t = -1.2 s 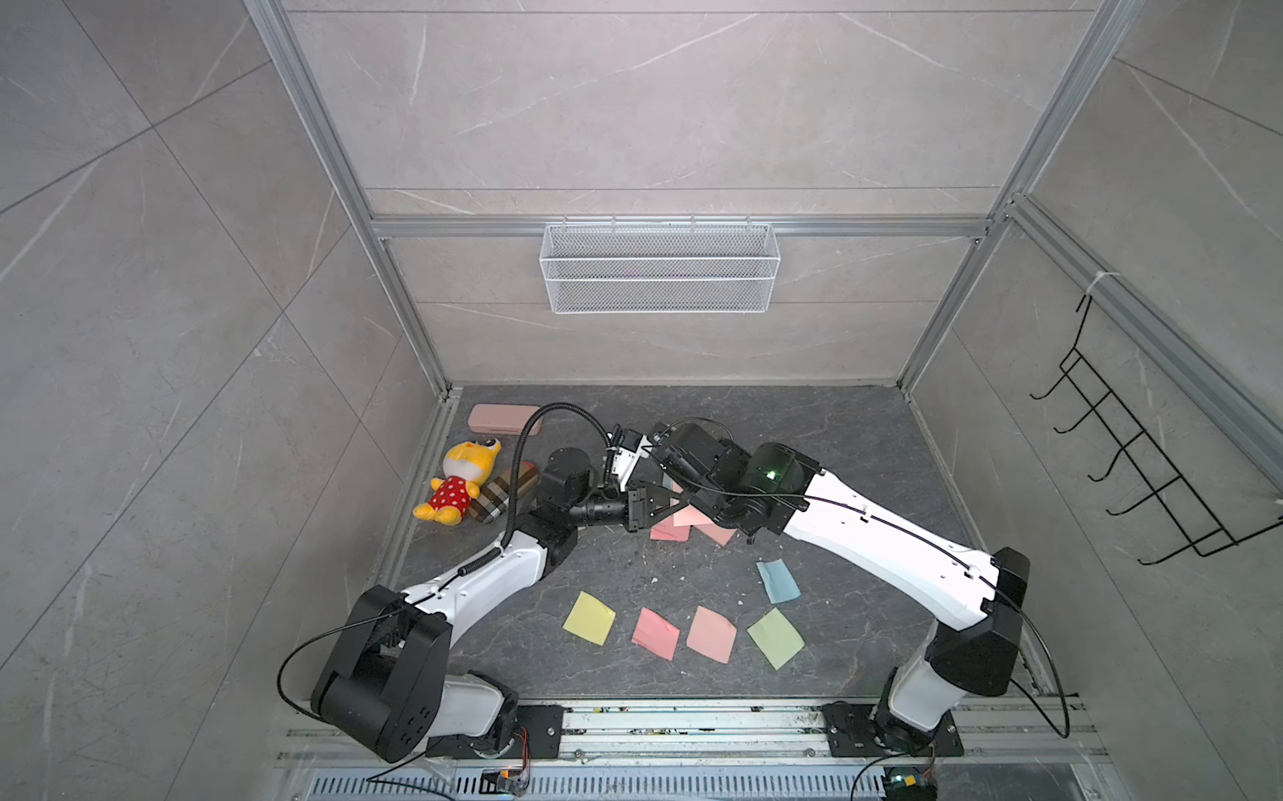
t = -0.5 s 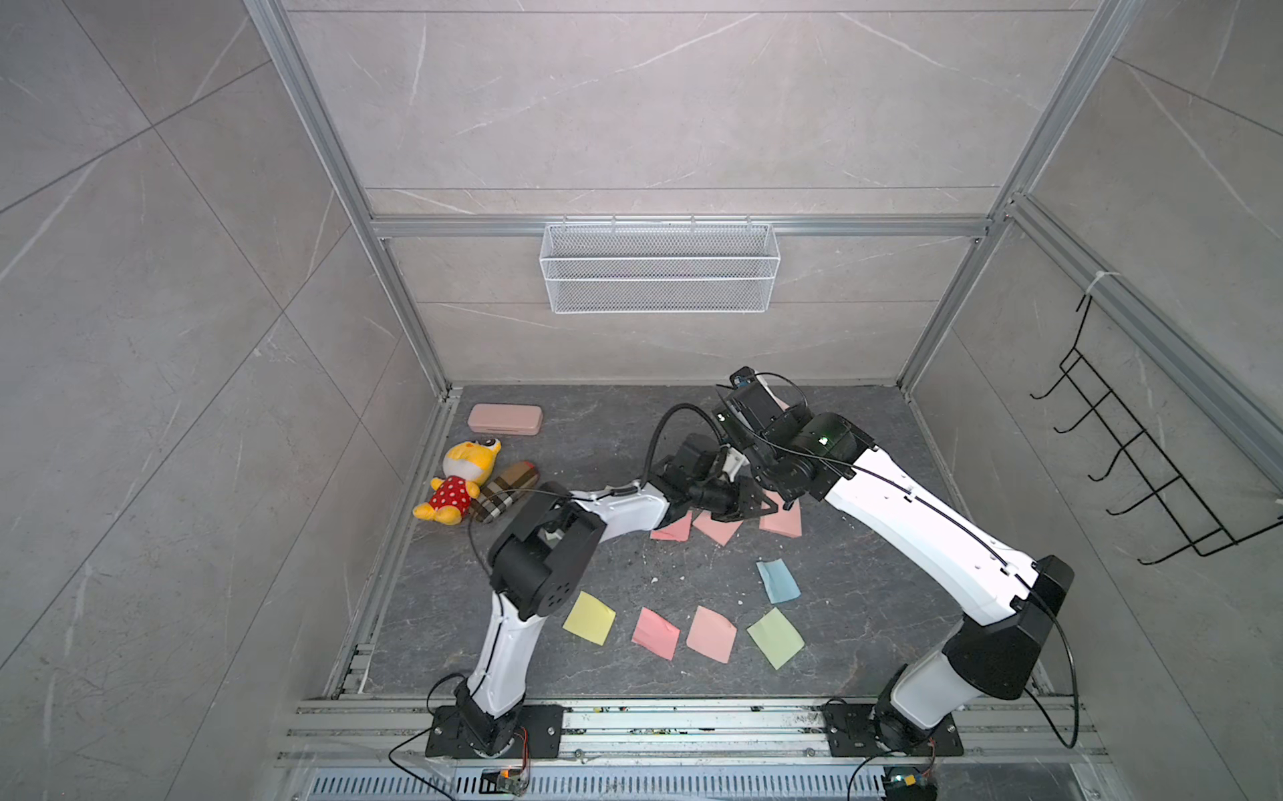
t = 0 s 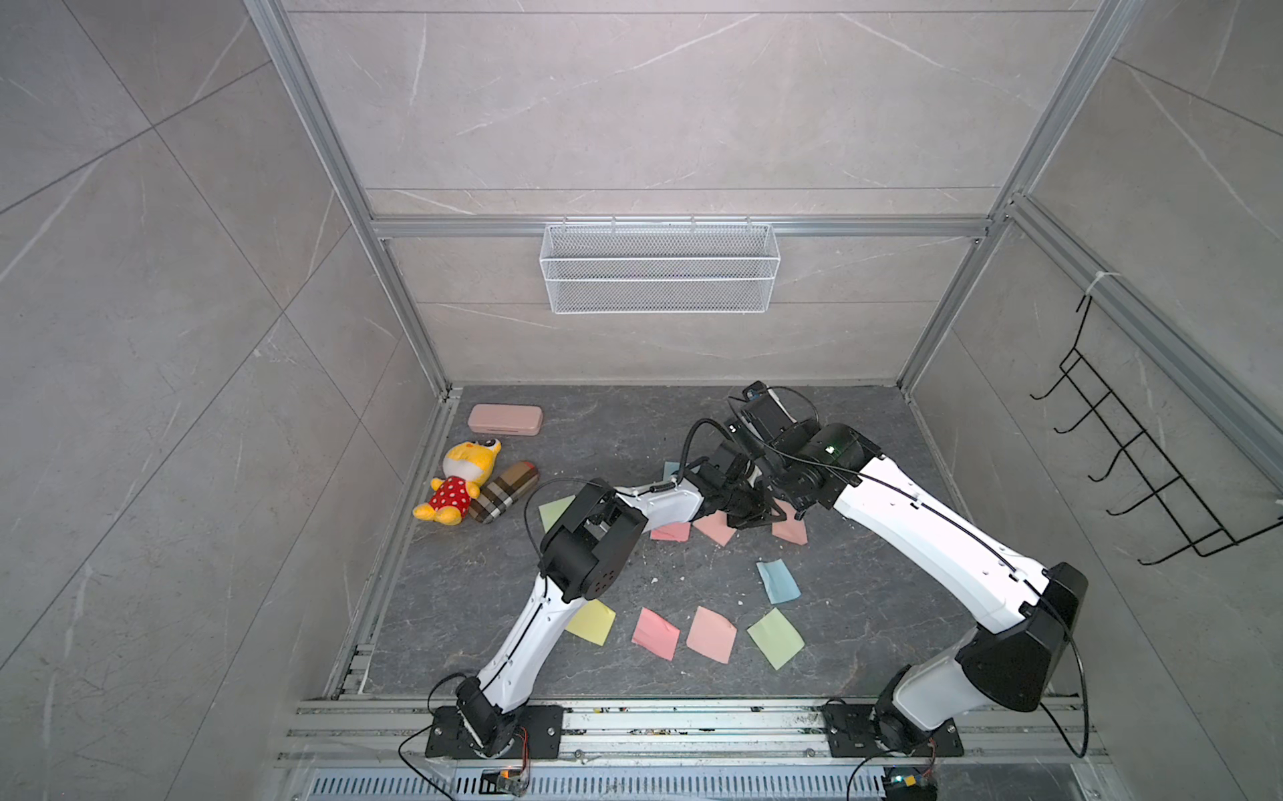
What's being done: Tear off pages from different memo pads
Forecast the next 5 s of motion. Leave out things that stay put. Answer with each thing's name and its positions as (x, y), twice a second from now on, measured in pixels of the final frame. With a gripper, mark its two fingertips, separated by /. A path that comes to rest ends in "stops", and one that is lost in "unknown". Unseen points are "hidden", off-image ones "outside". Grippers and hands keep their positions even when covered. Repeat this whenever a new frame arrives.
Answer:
salmon pink memo page: (788, 523) (786, 525) (785, 525) (784, 525) (801, 549) (823, 588) stops
robot's left gripper: (782, 519)/(785, 518) (758, 520)/(782, 518) (748, 503)/(777, 509) (704, 501)/(735, 511) (676, 511)/(708, 519) (651, 515)/(685, 521) (605, 517)/(643, 523) (479, 524)/(530, 518) (492, 514)/(541, 512) (485, 503)/(534, 500) (475, 508)/(524, 500)
robot's right gripper: (801, 438)/(801, 438) (802, 439)/(803, 439) (842, 451)/(843, 451) (840, 524)/(841, 524) (830, 562)/(831, 562) (805, 591)/(826, 590) (792, 541)/(828, 546) (822, 499)/(865, 504) (823, 500)/(863, 504) (815, 490)/(855, 492) (811, 489)/(859, 492)

